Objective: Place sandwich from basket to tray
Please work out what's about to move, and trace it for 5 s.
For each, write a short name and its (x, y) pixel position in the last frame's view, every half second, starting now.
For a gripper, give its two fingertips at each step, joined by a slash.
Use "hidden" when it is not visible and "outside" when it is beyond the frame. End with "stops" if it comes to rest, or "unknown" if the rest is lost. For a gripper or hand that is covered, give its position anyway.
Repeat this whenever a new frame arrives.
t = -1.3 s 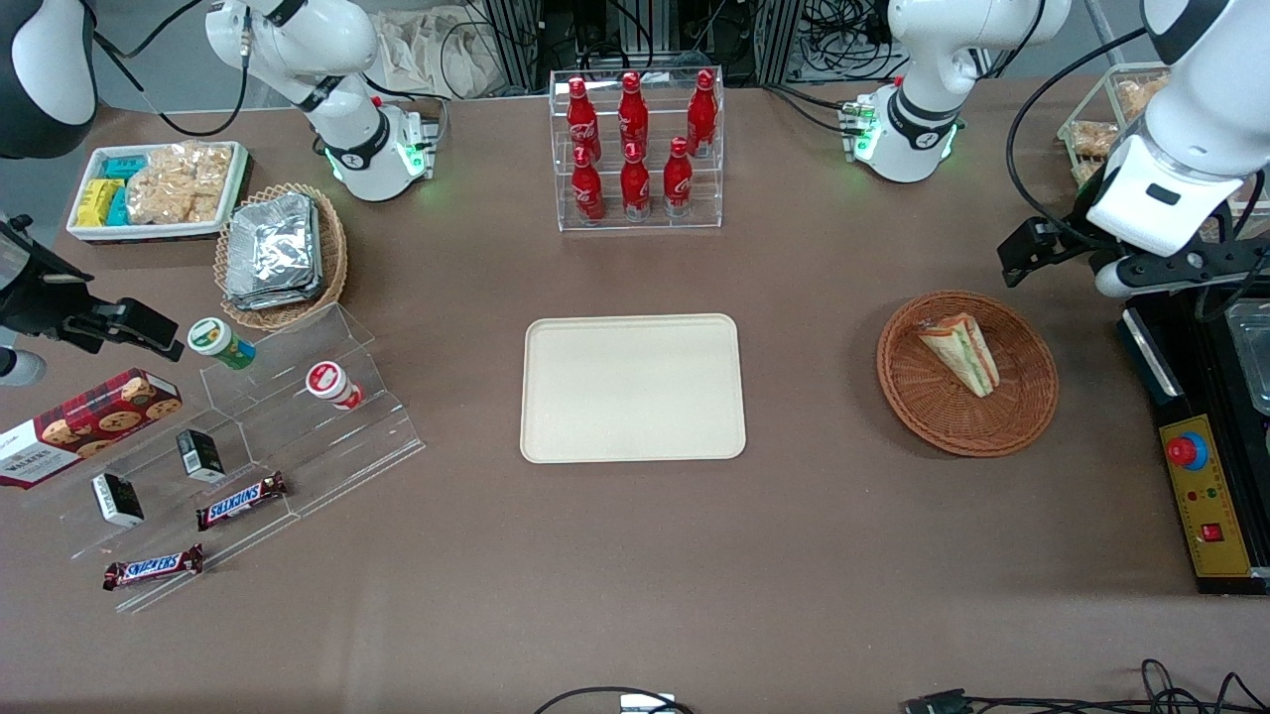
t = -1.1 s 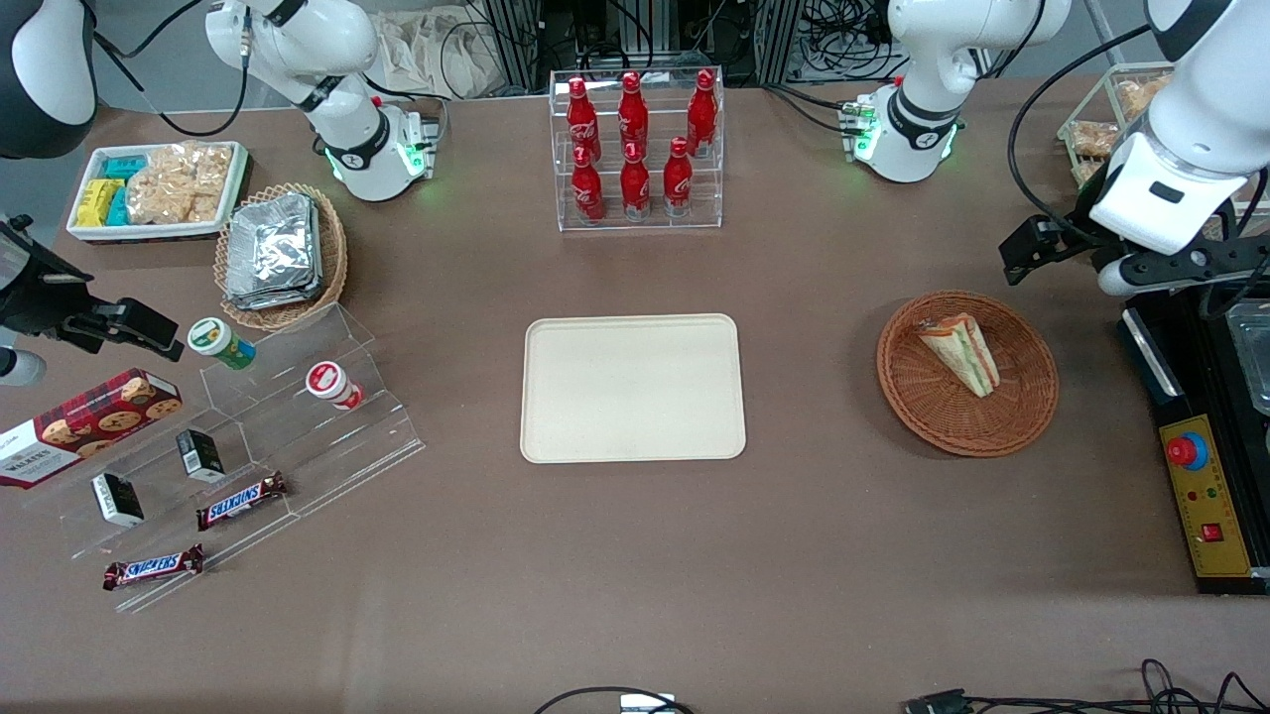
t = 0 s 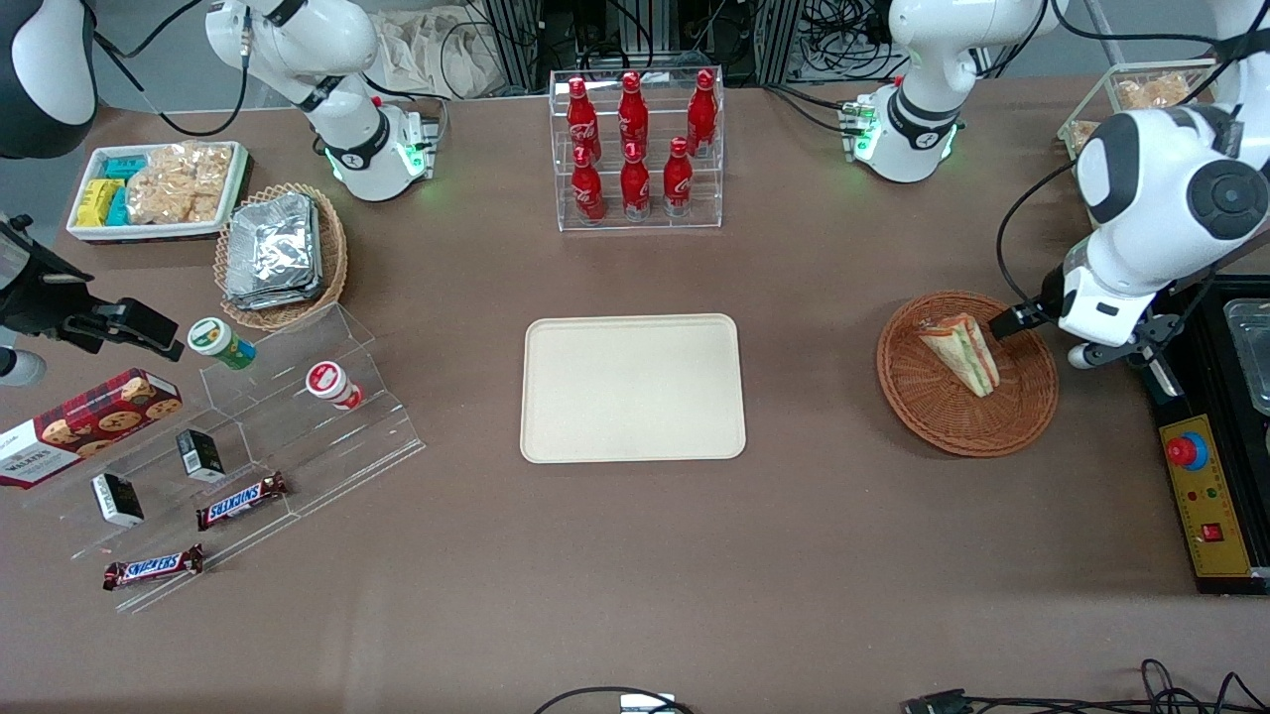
wrapped triangular sandwich: (962, 351) (962, 351) (962, 351) (963, 350) (977, 335) (999, 310) (1010, 267) (837, 294) hidden hidden hidden
gripper: (997, 335)/(1050, 313) (966, 365)/(1011, 342) (952, 375)/(991, 350) (940, 372)/(973, 350) (952, 362)/(961, 356) (994, 317)/(1002, 311) (1012, 274)/(1024, 270) (808, 278)/(822, 276) (729, 328)/(742, 327) (711, 375)/(722, 374) (697, 381)/(706, 381)

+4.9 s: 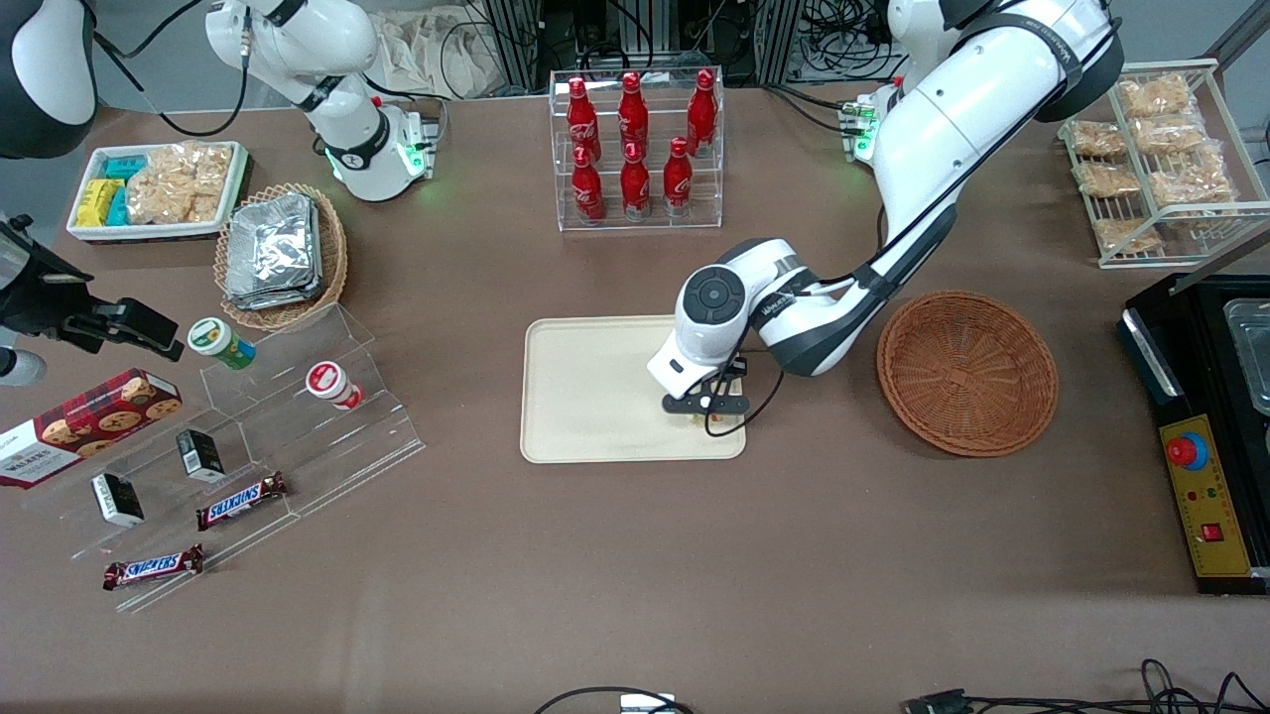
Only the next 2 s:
gripper: (696, 381)/(706, 381) (691, 382)/(720, 382) (696, 381)/(752, 374) (816, 355)/(883, 336) (1013, 314)/(1087, 299)

